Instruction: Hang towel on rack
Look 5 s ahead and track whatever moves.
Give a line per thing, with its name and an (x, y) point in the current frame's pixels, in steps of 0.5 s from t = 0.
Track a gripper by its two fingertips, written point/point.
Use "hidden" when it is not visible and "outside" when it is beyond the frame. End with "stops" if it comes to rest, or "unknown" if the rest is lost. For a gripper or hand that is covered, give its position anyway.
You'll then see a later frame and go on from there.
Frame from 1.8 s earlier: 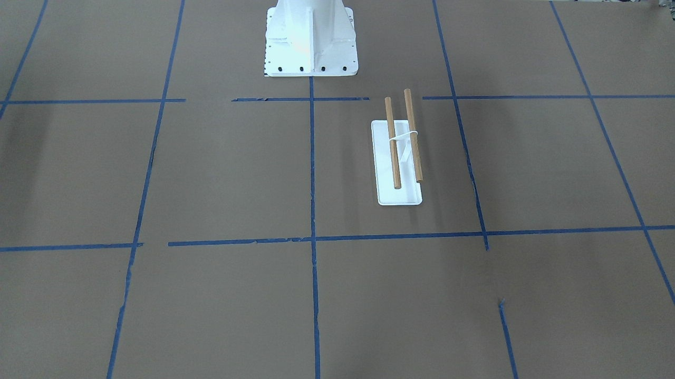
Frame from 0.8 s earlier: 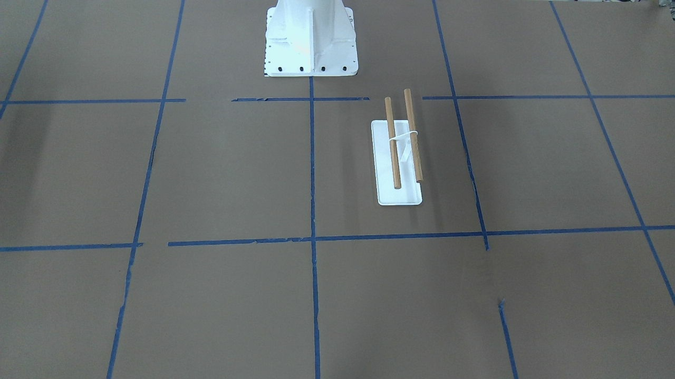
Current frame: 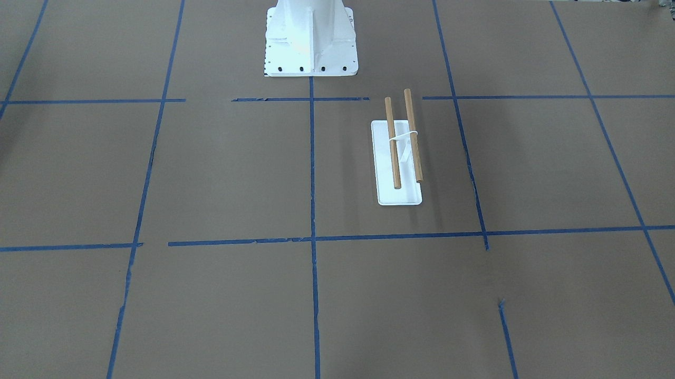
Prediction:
purple towel: hidden hidden hidden hidden hidden hidden (153, 212) (199, 201) (258, 186) (286, 173) (293, 166)
robot's left gripper: outside outside outside outside outside outside/(674, 141) (610, 179)/(567, 161) (477, 168)/(441, 159) (394, 161)/(362, 167) (352, 166)/(324, 182) (338, 162)/(311, 178)
robot's right gripper: outside outside outside outside outside outside (92, 193)/(92, 193) (200, 177)/(200, 177) (254, 156)/(254, 156) (281, 140)/(281, 140) (286, 131)/(286, 131)

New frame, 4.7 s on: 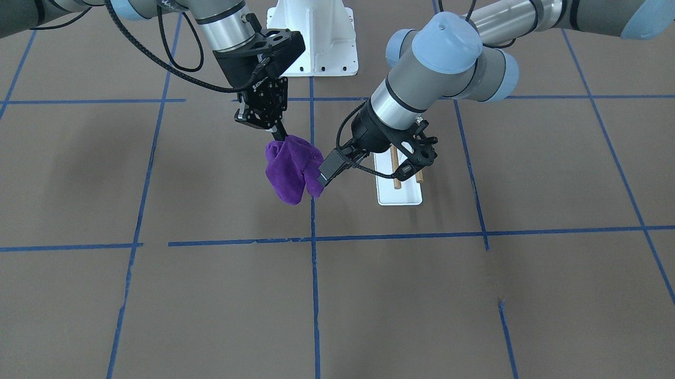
purple towel: (293, 168) (294, 164) (294, 160) (294, 157) (295, 155) (317, 160) (339, 165) (365, 166) (393, 165) (407, 164) (406, 165)
robot's left gripper: (346, 166)/(318, 183) (336, 161)/(309, 176) (326, 164)/(311, 171) (322, 170)/(321, 171) (330, 174)/(329, 174) (336, 165)/(335, 165) (362, 152)/(361, 153) (409, 151)/(408, 151) (443, 158)/(442, 159) (457, 165)/(456, 165) (474, 164)/(451, 165)
robot's right gripper: (285, 136)/(285, 136) (287, 129)/(287, 129) (285, 126)/(285, 127) (279, 124)/(278, 124) (272, 119)/(271, 119) (269, 111)/(255, 127) (223, 122)/(190, 151) (158, 157)/(117, 186) (82, 180)/(36, 213) (50, 186)/(2, 222) (26, 186)/outside

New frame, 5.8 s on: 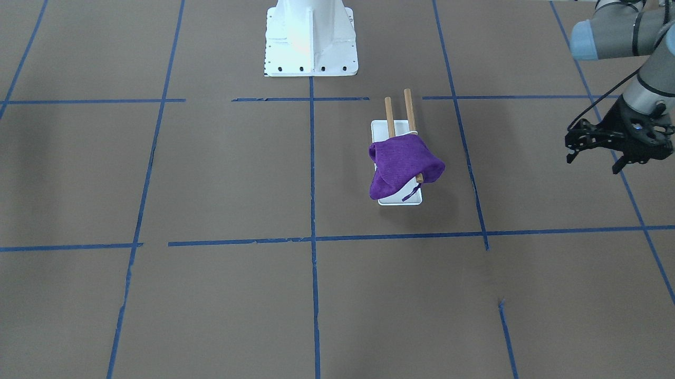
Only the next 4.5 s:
robot's left gripper: (610, 171)/(568, 161) outside/(660, 149) outside outside stops

